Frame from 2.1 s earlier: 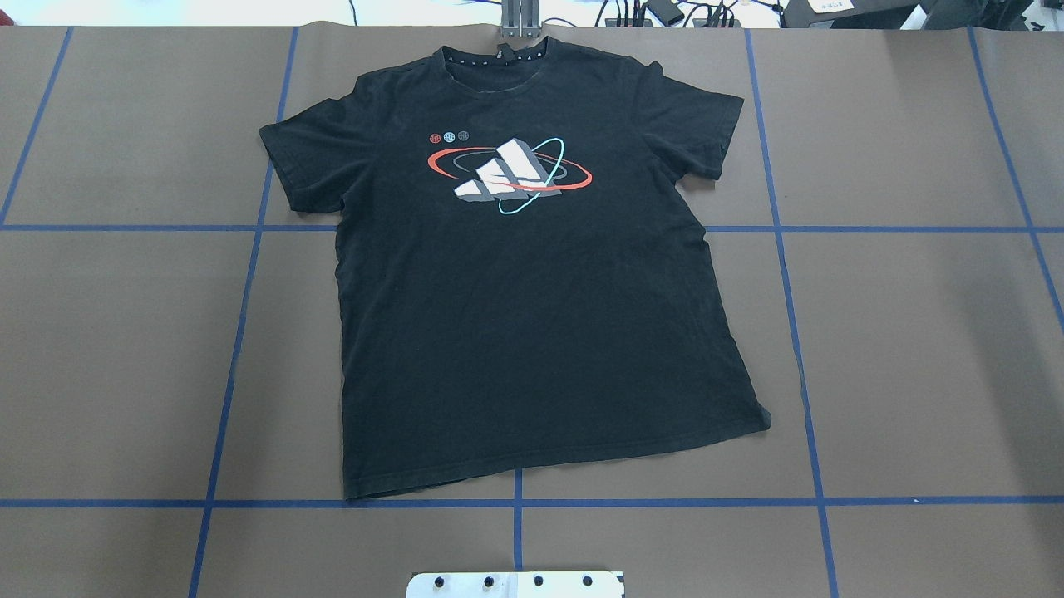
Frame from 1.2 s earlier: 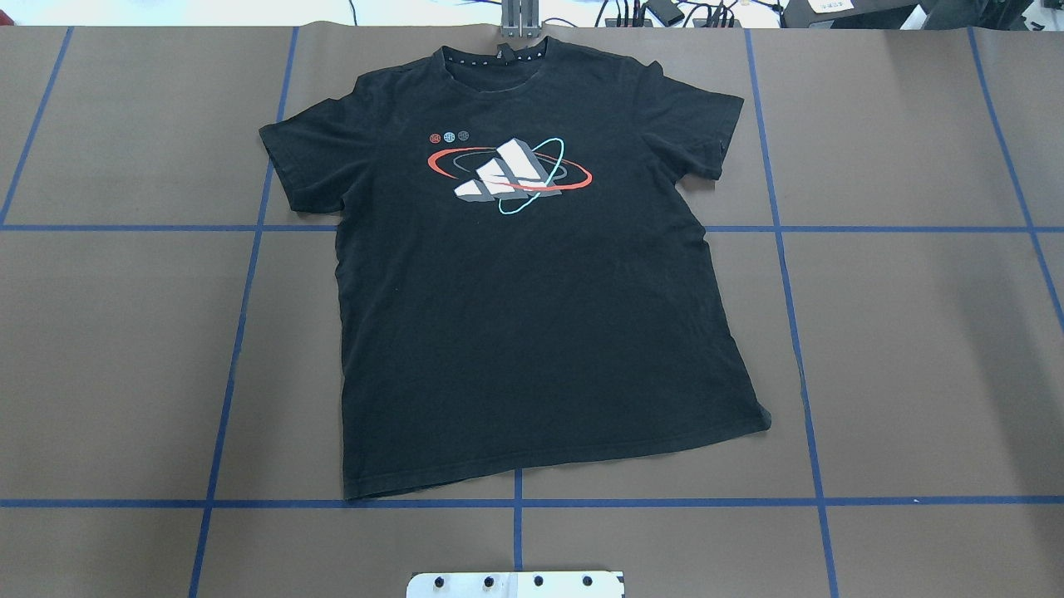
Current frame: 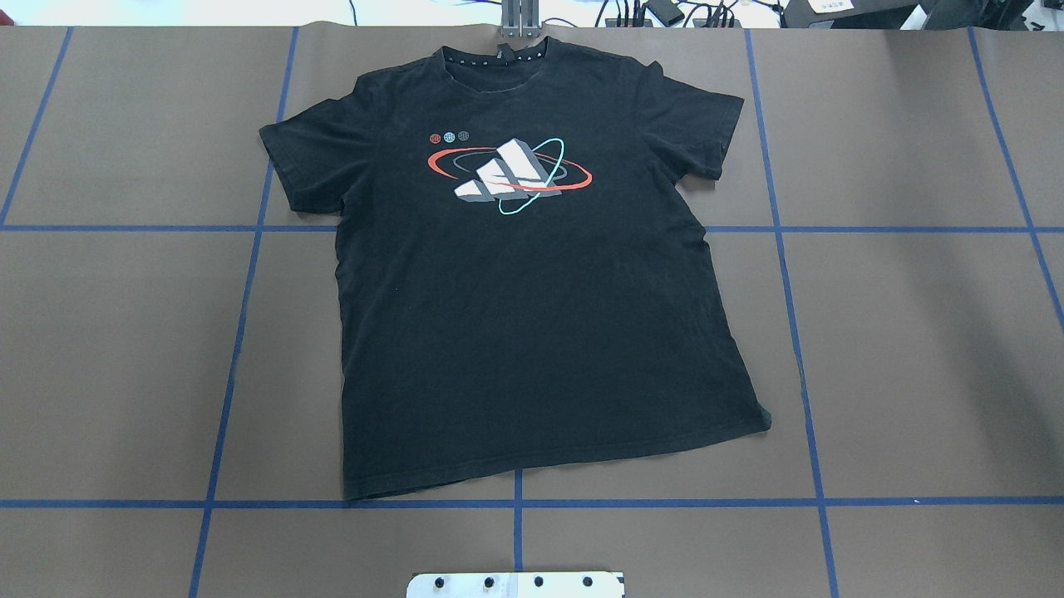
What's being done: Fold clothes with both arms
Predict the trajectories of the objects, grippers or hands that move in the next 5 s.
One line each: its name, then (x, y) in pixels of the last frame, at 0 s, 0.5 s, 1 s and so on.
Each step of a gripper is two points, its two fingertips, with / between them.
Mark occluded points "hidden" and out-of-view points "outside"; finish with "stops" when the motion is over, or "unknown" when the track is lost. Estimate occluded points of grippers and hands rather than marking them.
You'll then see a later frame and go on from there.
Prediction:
robot's left gripper: outside outside/(1, 85) (11, 73)/(56, 102) (22, 79)/(66, 108) (27, 83)/(70, 112) stops
robot's right gripper: outside (977, 116)/(1032, 97) (867, 87)/(920, 79) (795, 92)/(846, 89) (747, 99)/(795, 95) (729, 99)/(772, 94) (730, 106)/(764, 101) (728, 105)/(754, 101) (727, 106)/(749, 103) (731, 108)/(744, 106) (739, 104)/(739, 104)

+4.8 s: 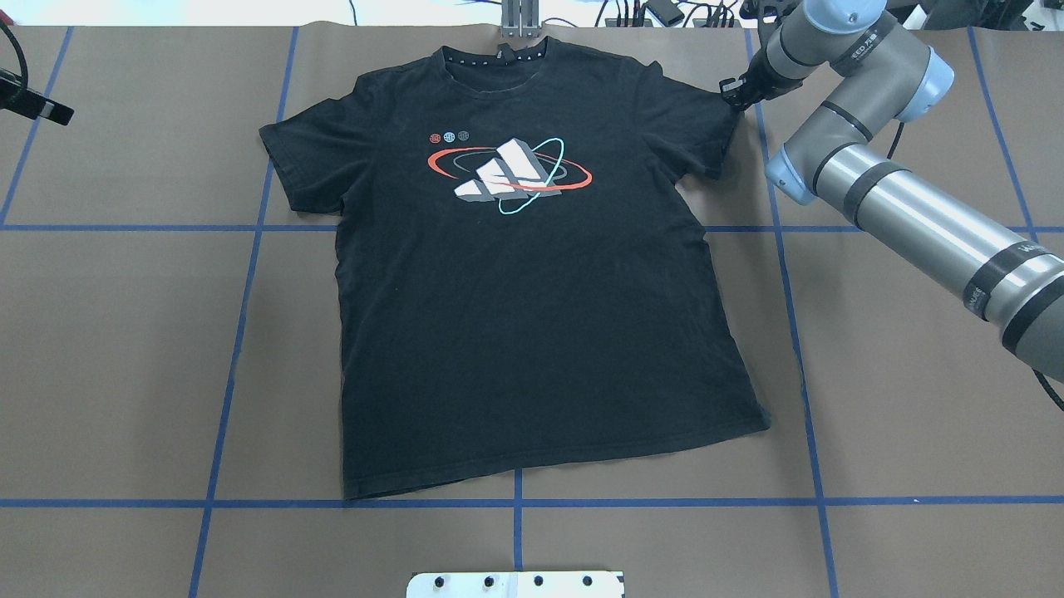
robot's left gripper: (27, 89)/(70, 118) (27, 90)/(70, 119) (29, 93)/(71, 122) (31, 95)/(71, 124) (31, 96)/(71, 125) (30, 96)/(71, 126) (30, 97)/(70, 126) (30, 96)/(71, 125) (31, 95)/(72, 124) (51, 82)/(99, 98) (116, 72)/(170, 77)
robot's right gripper: (735, 107)/(740, 106) (740, 91)/(740, 91) (712, 93)/(713, 93) (648, 87)/(648, 87) (598, 94)/(598, 94) (568, 99)/(568, 99) (553, 97)/(553, 97) (539, 96)/(540, 96) (518, 89)/(562, 96) (549, 71)/(607, 73) (673, 89)/(732, 83)

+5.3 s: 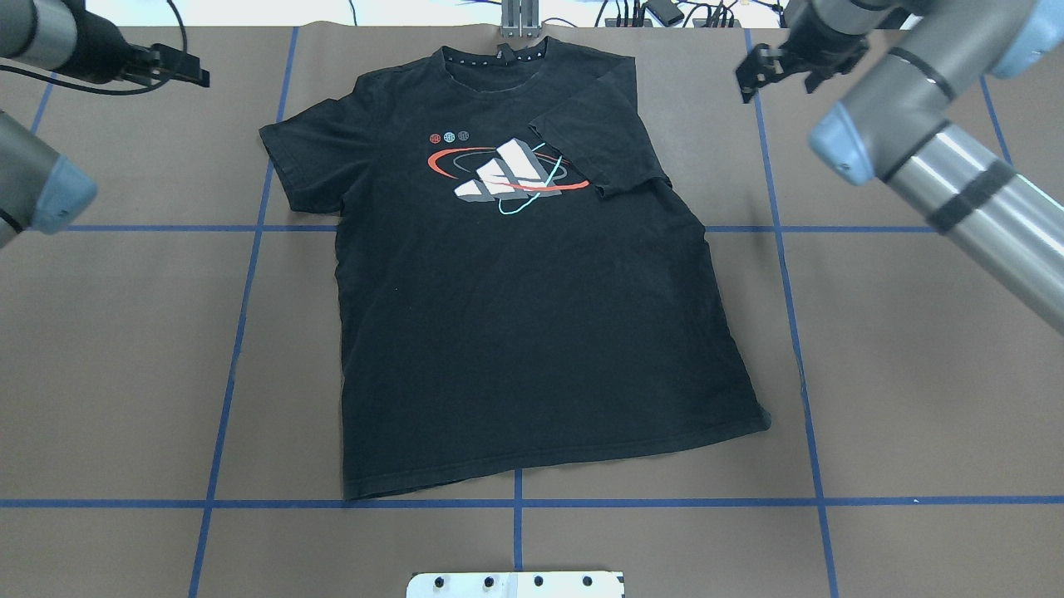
robot's left gripper: (156, 80)/(210, 82) (219, 107)/(270, 108) (245, 119)/(292, 119) (253, 123)/(285, 123) (255, 126)/(283, 128) (258, 128)/(279, 129) (263, 131)/(280, 132) (273, 131)/(276, 131) (288, 117)/(289, 117) (340, 94)/(341, 94) (421, 122)/(422, 122)
robot's right gripper: (748, 99)/(807, 90) (889, 127)/(947, 111) (915, 134)/(973, 115) (914, 131)/(972, 113) (914, 130)/(972, 112) (913, 131)/(971, 112) stops

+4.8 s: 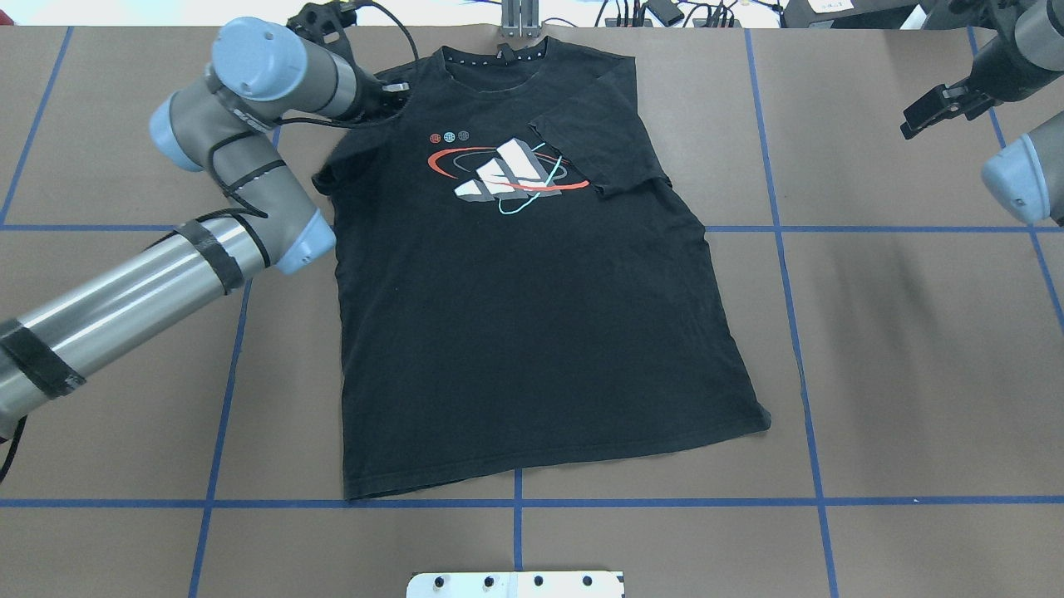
robot's left gripper: (401, 114)/(402, 113) (445, 120)/(447, 119) (447, 113)/(448, 112) (440, 115)/(478, 99) (420, 146)/(474, 132) (407, 241)/(461, 233) (376, 377)/(431, 369) (343, 491)/(406, 482) (334, 510)/(399, 502) (343, 499)/(388, 492) (343, 493)/(381, 488)
robot's right gripper: (906, 134)/(963, 116) (905, 135)/(962, 117) (902, 137)/(960, 119) (888, 135)/(946, 119) (851, 151)/(912, 147) (814, 236)/(877, 239) (802, 331)/(866, 336) (812, 371)/(878, 375) stops

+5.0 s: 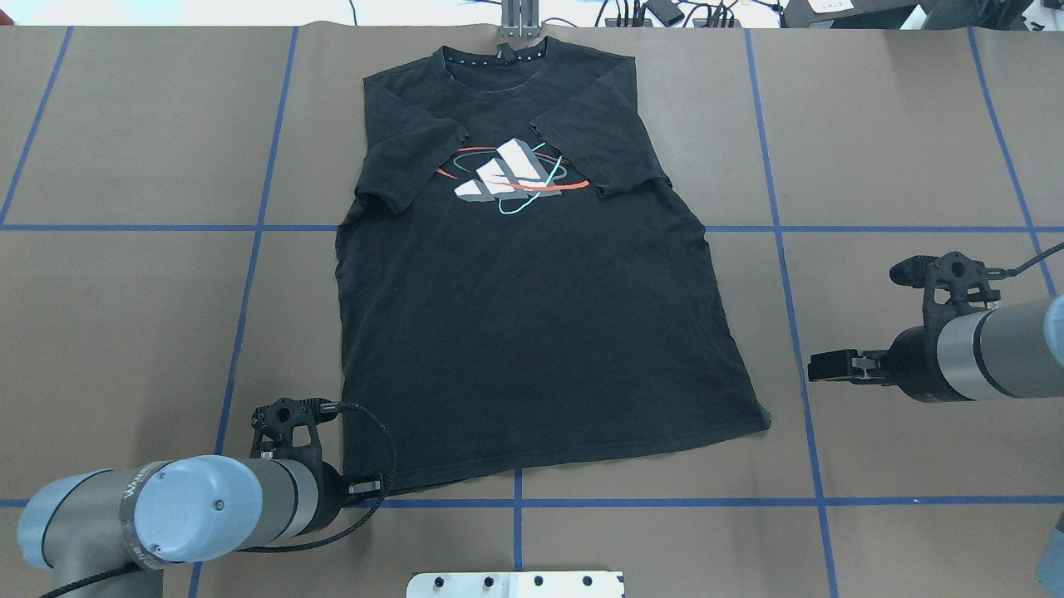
black printed T-shirt: (529, 281) (529, 281) (529, 281) (529, 281) (529, 281) (529, 281) (529, 281) (529, 281) (529, 281) (535, 295) (545, 343)
robot's left gripper: (343, 494)/(381, 488) (359, 488)/(360, 488) (356, 483)/(357, 482) (358, 482)/(359, 482) (360, 482)/(361, 482) (359, 482)/(360, 482) (359, 482)/(359, 482) (358, 481)/(359, 481) (357, 482)/(358, 481) (344, 487)/(344, 487) (313, 520)/(314, 520)
robot's right gripper: (811, 373)/(877, 377) (811, 373)/(878, 377) (801, 379)/(866, 381) (762, 378)/(823, 377) (742, 390)/(795, 386) (739, 409)/(787, 404) (743, 418)/(772, 414) (745, 420)/(770, 416) (760, 417)/(760, 417) (780, 433)/(781, 433) (801, 513)/(801, 513)

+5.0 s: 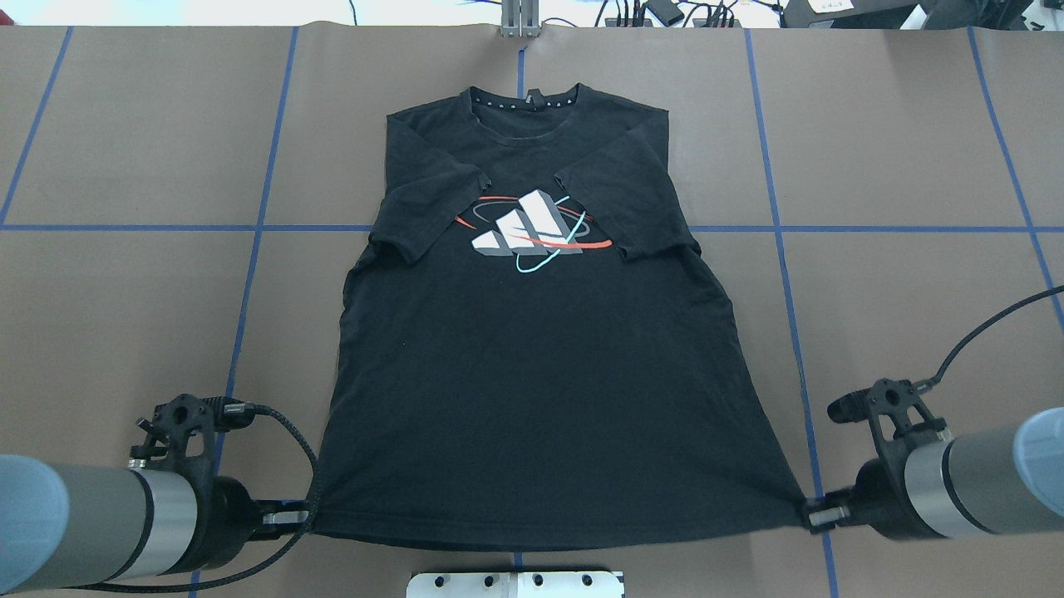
black printed T-shirt: (545, 341) (547, 386) (552, 368) (550, 303) (546, 283) (542, 266) (541, 257) stops
robot's left gripper: (314, 518)/(315, 518) (302, 553)/(302, 553) (319, 479)/(320, 479) (370, 340)/(370, 340) (364, 235)/(364, 235) (352, 176)/(353, 176) (356, 155)/(356, 155) (363, 156)/(363, 156) (369, 149)/(370, 149) (366, 155)/(366, 155) (364, 158)/(364, 158)
robot's right gripper: (801, 509)/(802, 508) (805, 581)/(805, 581) (831, 493)/(832, 493) (782, 367)/(783, 367) (765, 288)/(766, 288) (745, 221)/(746, 221) (729, 171)/(730, 171) (714, 155)/(715, 155) (713, 150)/(714, 150) (719, 157)/(719, 157) (717, 162)/(718, 162)

